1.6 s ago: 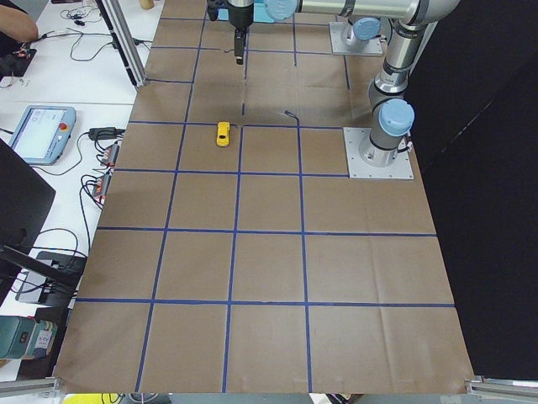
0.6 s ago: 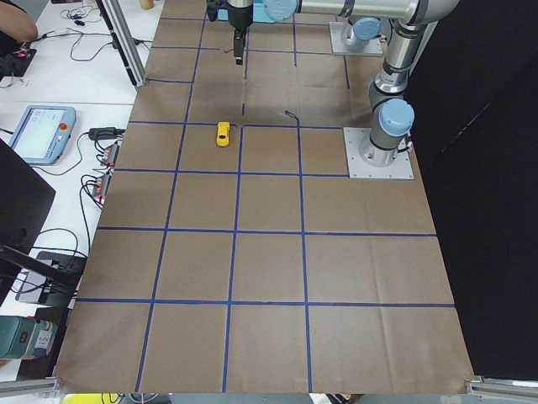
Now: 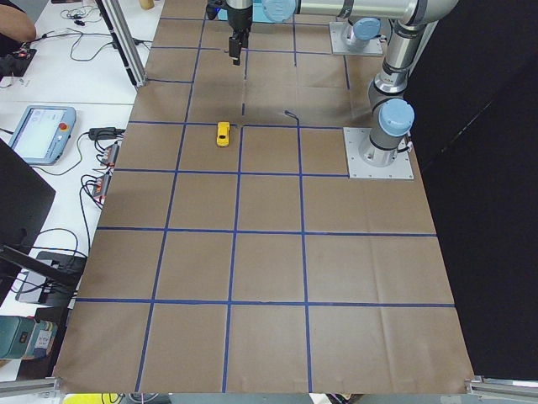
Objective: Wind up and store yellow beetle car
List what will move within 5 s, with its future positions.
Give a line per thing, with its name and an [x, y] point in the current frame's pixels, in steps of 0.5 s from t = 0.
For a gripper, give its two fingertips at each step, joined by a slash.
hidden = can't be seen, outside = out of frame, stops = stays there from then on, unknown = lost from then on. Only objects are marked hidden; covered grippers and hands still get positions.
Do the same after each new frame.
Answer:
yellow toy beetle car: [223, 134] [223, 134] [223, 134] [223, 134] [223, 134] [222, 134] [220, 133] [218, 132] [216, 123] [219, 125] [221, 128]
robot's left gripper: [237, 65]/[245, 49] [229, 70]/[246, 58] [215, 87]/[236, 79] [207, 108]/[229, 106] [206, 123]/[227, 125] [210, 129]/[231, 130] [212, 131]/[229, 132] [215, 131]/[224, 131] [213, 120]/[223, 121] [217, 121]/[226, 121] [217, 126]/[227, 126]

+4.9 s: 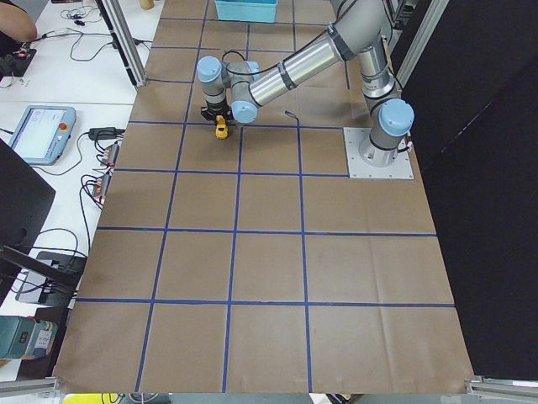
yellow toy beetle car: [221, 127] [220, 131] [219, 134] [218, 137] [218, 139] [218, 142] [218, 144] [218, 146] stops
robot's left gripper: [218, 125]/[227, 124] [217, 130]/[226, 130] [216, 133]/[225, 133] [215, 136]/[225, 136] [215, 139]/[224, 138] [214, 140]/[224, 139] [214, 142]/[224, 142] [214, 145]/[223, 144] stops

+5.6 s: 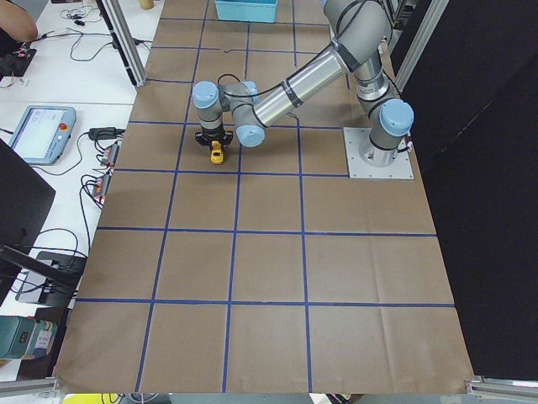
yellow toy beetle car: [217, 151] [216, 154] [216, 157] [216, 157] [216, 157] [216, 158] [216, 160] stops
robot's left gripper: [213, 149]/[223, 149] [213, 152]/[222, 152] [213, 154]/[222, 154] [212, 154]/[222, 154] [212, 155]/[222, 155] [212, 156]/[222, 155] [212, 158]/[222, 158] [212, 159]/[222, 159] [212, 162]/[222, 162] stops

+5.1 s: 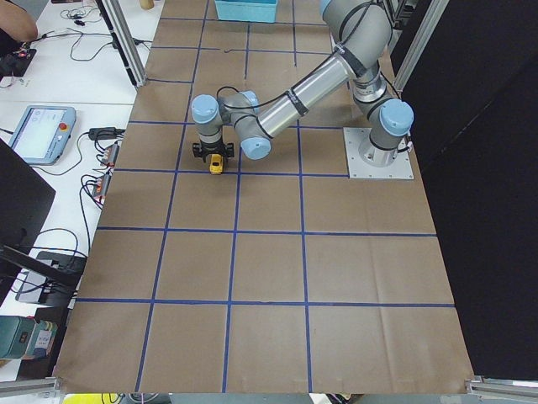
yellow toy beetle car: [216, 162] [221, 122] [226, 82] [229, 51] [230, 32] [230, 27] stops
robot's left gripper: [207, 160]/[226, 160] [213, 122]/[236, 118] [233, 83]/[250, 71] [251, 68]/[259, 53] [253, 65]/[257, 49] stops
robot's right gripper: outside outside outside outside outside outside outside outside outside [246, 7]/[229, 7] [245, 15]/[228, 15]

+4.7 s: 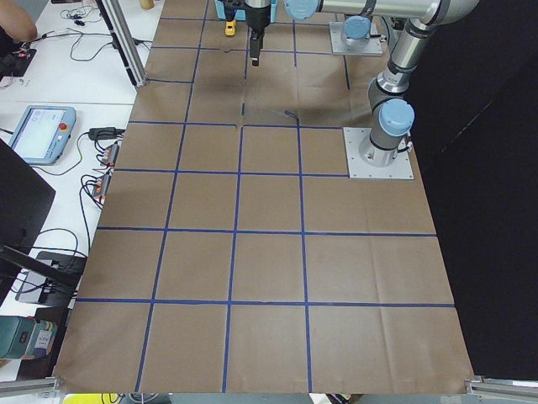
robot's right gripper: [246, 11]/[229, 11] [243, 17]/[227, 16] [242, 20]/[226, 19] [242, 23]/[225, 22] [241, 26]/[225, 25] [239, 28]/[227, 27] [237, 28]/[228, 27] [233, 21]/[224, 20] [234, 11]/[226, 9] outside outside

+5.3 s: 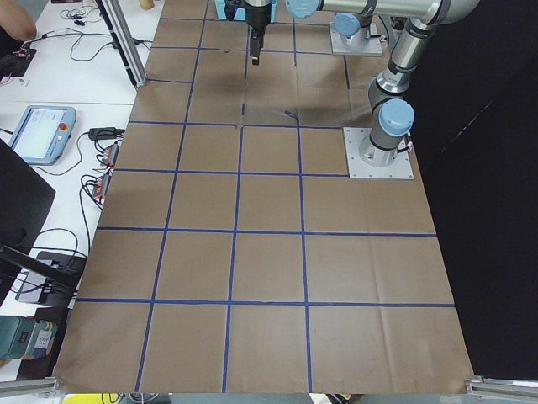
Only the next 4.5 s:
robot's right gripper: outside outside outside outside [255, 4]/outside [256, 6]/[256, 1] [253, 3]/outside outside outside outside

